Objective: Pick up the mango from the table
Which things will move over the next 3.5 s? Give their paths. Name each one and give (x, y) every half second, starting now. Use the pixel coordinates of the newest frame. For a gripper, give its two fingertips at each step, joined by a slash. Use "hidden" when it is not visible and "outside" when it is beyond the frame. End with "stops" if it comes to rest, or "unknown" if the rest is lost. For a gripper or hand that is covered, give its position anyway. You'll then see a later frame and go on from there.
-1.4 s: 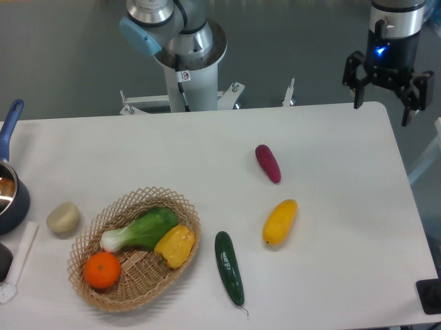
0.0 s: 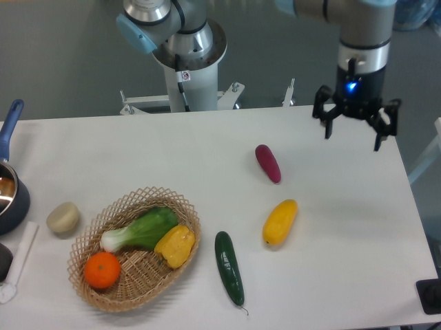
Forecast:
yellow mango: (280, 222) (280, 222) (280, 222) (280, 222) (280, 222) (278, 222) (281, 223) (293, 230)
gripper: (376, 147)/(331, 137) (344, 174)/(302, 165) (318, 201)/(280, 188) (305, 218)/(271, 201) (298, 225)/(265, 208) (295, 225)/(263, 208) (286, 222)/(273, 215) (304, 230)/(294, 226)

